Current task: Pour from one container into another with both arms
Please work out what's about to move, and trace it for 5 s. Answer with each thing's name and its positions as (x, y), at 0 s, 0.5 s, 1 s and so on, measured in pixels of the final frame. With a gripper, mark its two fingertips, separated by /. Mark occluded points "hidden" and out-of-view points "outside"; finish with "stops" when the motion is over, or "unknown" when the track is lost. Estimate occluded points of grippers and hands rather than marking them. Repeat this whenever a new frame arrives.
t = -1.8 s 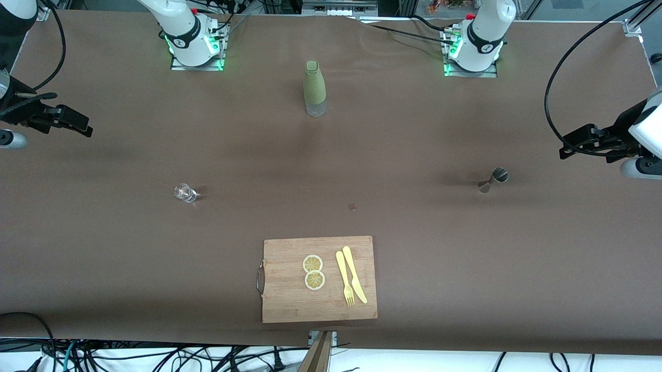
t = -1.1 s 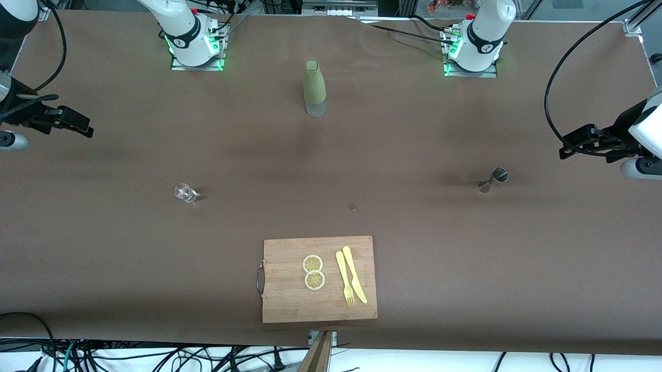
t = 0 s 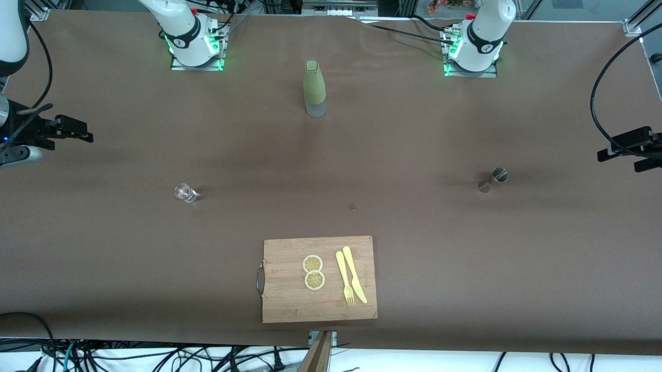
robot's left gripper: (599, 157)/(633, 166) (603, 155)/(622, 181) (581, 158)/(583, 189) (548, 169)/(548, 198) (526, 169)/(528, 197) (506, 170)/(507, 196) (494, 171)/(495, 197) (487, 171)/(488, 197) (489, 171)/(490, 197) (488, 172)/(488, 195) (485, 180)/(485, 186)
robot's right gripper: (54, 146)/(90, 139) (72, 160)/(95, 139) (91, 179)/(101, 149) (126, 198)/(132, 169) (152, 204)/(160, 178) (174, 209)/(186, 184) (187, 209)/(198, 185) (191, 208)/(200, 187) (198, 203)/(202, 194) (200, 201)/(202, 198) (205, 206)/(207, 202)

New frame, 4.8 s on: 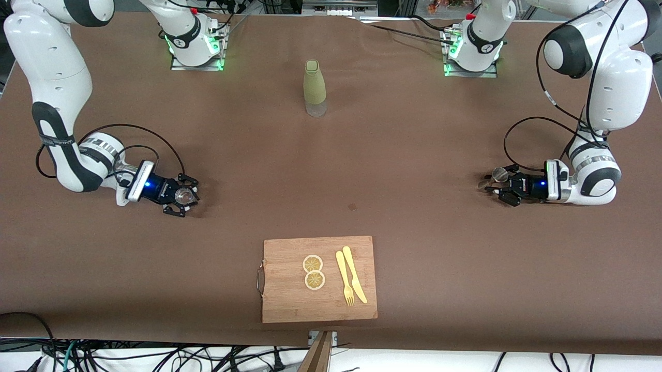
small clear glass: (185, 196) (199, 201) (217, 205) (259, 202) (302, 196) (318, 192) (324, 190) (329, 188) stops
metal jigger: (493, 180) (493, 181) (491, 183) (447, 195) (394, 205) (369, 205) (356, 202) (345, 200) stops
robot's left gripper: (485, 177)/(485, 189) (485, 181)/(485, 186) (484, 182)/(484, 188) (441, 195)/(441, 201) (383, 205)/(383, 211) (350, 202)/(350, 208) (342, 199)/(342, 206) stops
robot's right gripper: (202, 205)/(203, 201) (218, 208)/(219, 204) (237, 210)/(237, 206) (279, 202)/(279, 197) (322, 201)/(322, 196) (336, 196)/(336, 192) (339, 193)/(339, 189) stops

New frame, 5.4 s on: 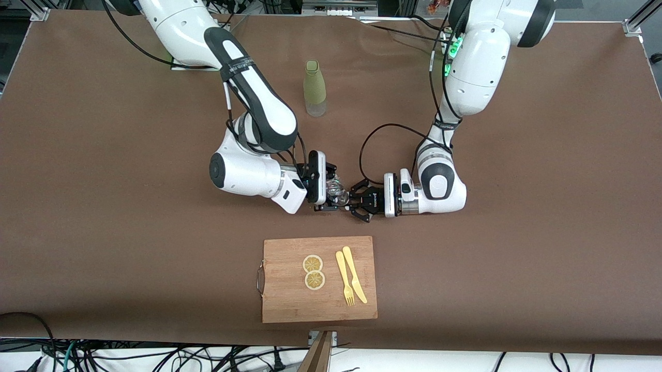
small clear glass: (335, 189) (337, 191) (337, 192) (336, 194) (310, 199) (244, 201) (203, 196) (182, 192) stops
metal jigger: (342, 200) (342, 200) (342, 200) (343, 201) (357, 210) (409, 218) (464, 212) (497, 200) (504, 192) stops
robot's left gripper: (337, 199)/(337, 206) (337, 200)/(337, 206) (336, 200)/(337, 206) (337, 201)/(338, 207) (351, 209)/(352, 216) (401, 217)/(401, 224) (463, 215)/(464, 222) (489, 200)/(490, 206) (495, 193)/(496, 199) stops
robot's right gripper: (342, 194)/(342, 190) (344, 197)/(344, 192) (344, 197)/(344, 193) (349, 200)/(349, 196) (325, 204)/(325, 200) (264, 204)/(264, 200) (213, 198)/(213, 194) (201, 193)/(200, 190) (200, 189)/(200, 186) (196, 192)/(195, 182) (182, 201)/(181, 176)

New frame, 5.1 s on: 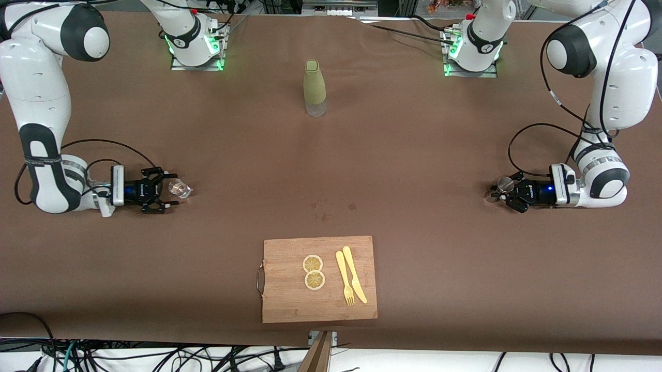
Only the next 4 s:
robot's left gripper: (491, 189)/(492, 195) (491, 187)/(492, 197) (514, 186)/(515, 212) (561, 182)/(563, 212) (562, 179)/(574, 207) (566, 169)/(600, 190) (588, 163)/(632, 176) (562, 158)/(604, 162) (555, 162)/(597, 166)
robot's right gripper: (177, 201)/(176, 176) (137, 196)/(136, 169) (101, 188)/(104, 160) (72, 177)/(89, 152) (54, 156)/(88, 144) (45, 124)/(84, 125) stops

